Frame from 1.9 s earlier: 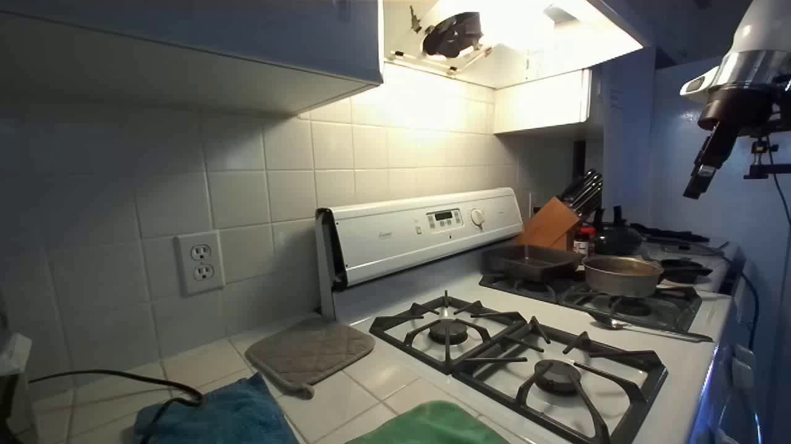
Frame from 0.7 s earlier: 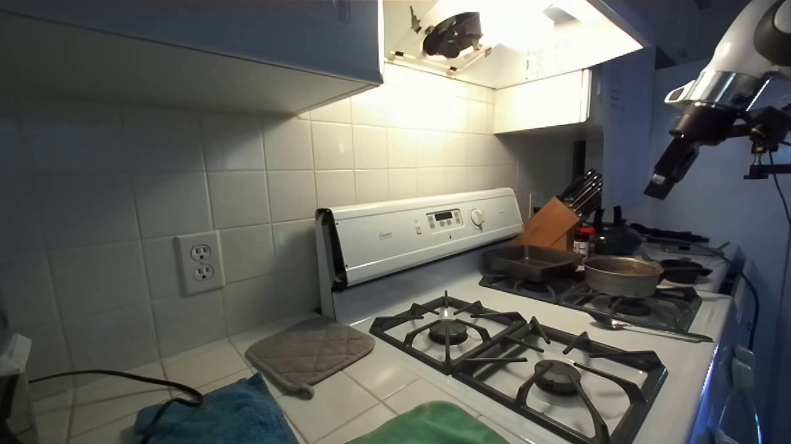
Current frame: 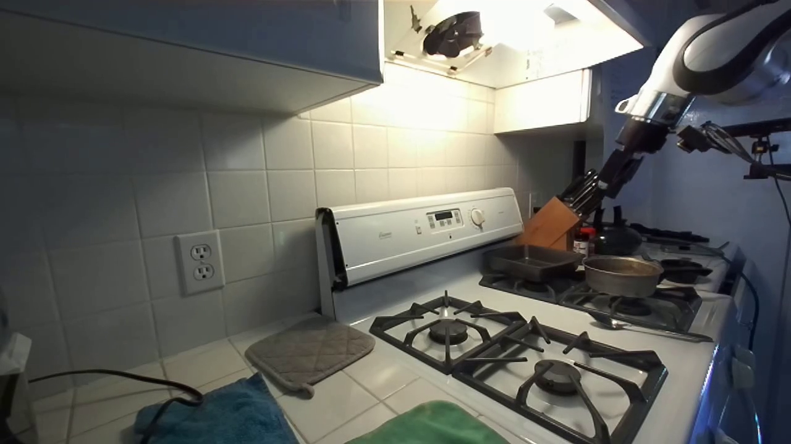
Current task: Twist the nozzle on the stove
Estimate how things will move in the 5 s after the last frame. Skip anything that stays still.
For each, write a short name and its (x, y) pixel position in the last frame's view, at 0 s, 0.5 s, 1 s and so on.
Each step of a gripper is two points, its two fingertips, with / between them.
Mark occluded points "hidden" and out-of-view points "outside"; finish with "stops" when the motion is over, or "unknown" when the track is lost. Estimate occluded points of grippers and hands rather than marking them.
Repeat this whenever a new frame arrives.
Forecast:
gripper: (609, 198)/(596, 200) (575, 195)/(561, 200) (548, 195)/(531, 201) (526, 198)/(509, 204) (524, 200)/(507, 206) (523, 202)/(506, 207) (510, 211)/(494, 217) (501, 212)/(486, 219) (490, 214)/(477, 219) (483, 216)/(473, 220) (481, 216)/(478, 218)

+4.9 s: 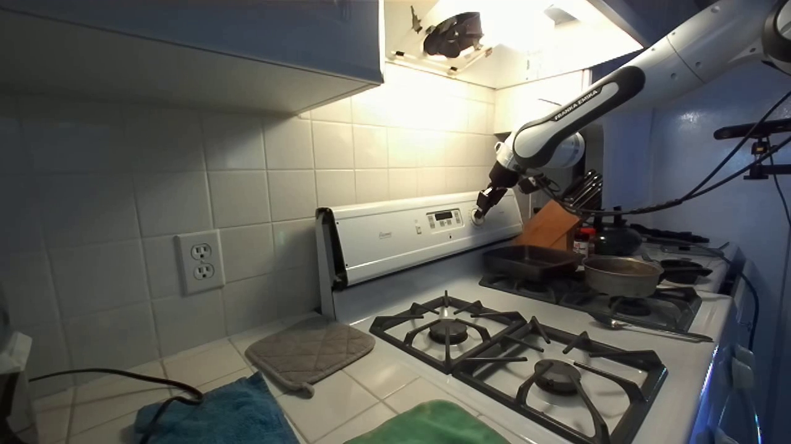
gripper: (481, 216)/(477, 218) (481, 216)/(479, 217) (481, 216)/(479, 217) (480, 215)/(479, 217) (479, 215)/(479, 218) (478, 215)/(479, 218) (478, 215)/(479, 218) (478, 215)/(479, 218) (471, 215)/(478, 228) (458, 213)/(467, 235) (469, 195)/(470, 217)

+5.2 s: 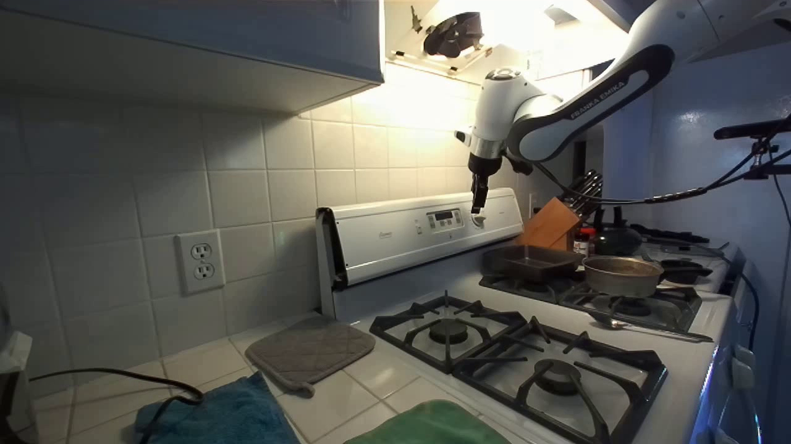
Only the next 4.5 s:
gripper: (474, 191)/(474, 213) (477, 194)/(469, 210) (475, 193)/(462, 205) (479, 208)/(464, 216) (488, 207)/(470, 211) (506, 205)/(485, 206) (520, 209)/(499, 210) (534, 208)/(513, 210) (555, 204)/(535, 204) (577, 199)/(557, 200)

